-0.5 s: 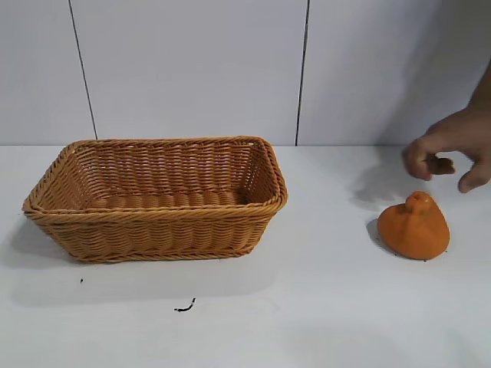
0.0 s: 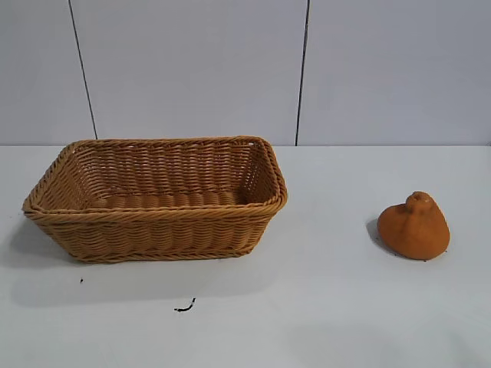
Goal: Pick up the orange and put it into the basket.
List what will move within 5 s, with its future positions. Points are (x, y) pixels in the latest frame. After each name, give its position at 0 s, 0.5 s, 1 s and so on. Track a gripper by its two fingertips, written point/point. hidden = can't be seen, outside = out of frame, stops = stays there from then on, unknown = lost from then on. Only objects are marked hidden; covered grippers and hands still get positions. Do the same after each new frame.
soft orange fruit: (414, 228) (414, 228) (414, 228) (414, 227) (414, 226) (401, 174) (344, 99) (291, 114) (239, 157) (187, 200) (185, 202)
black robot gripper: outside outside outside (431, 165)/(477, 166) (406, 214)/(446, 211) (398, 174)/(423, 160) (340, 99)/(369, 83) (287, 91)/(328, 78) (235, 103)/(291, 95) (183, 115)/(255, 111) (322, 83)/(390, 86)

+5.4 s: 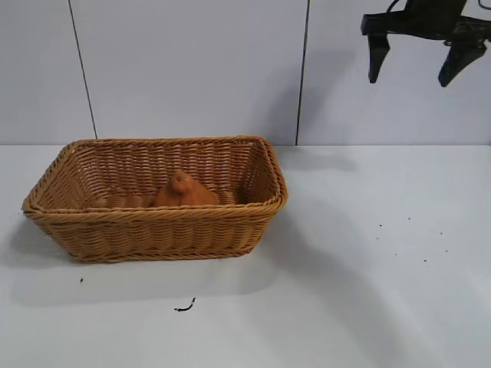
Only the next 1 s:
black robot gripper: (372, 83)/(443, 87) (486, 107)/(489, 110) outside

